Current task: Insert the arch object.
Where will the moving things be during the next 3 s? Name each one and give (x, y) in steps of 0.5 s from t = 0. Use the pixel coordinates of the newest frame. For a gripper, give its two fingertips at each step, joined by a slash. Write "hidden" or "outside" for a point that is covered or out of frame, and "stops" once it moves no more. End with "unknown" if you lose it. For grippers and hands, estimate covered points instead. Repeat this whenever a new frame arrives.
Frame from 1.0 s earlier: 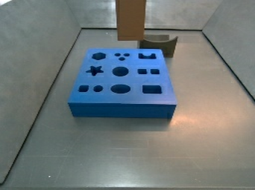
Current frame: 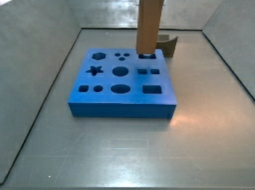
brown arch block: (149, 22) (153, 24) (153, 27) (151, 29) (148, 31) (147, 35) (146, 41)
robot gripper: (138, 5)/(164, 6) (143, 10)/(166, 11) (144, 13)/(167, 13) (141, 16)/(164, 17) (139, 20)/(162, 20) (137, 25)/(160, 26) (136, 31)/(158, 32)

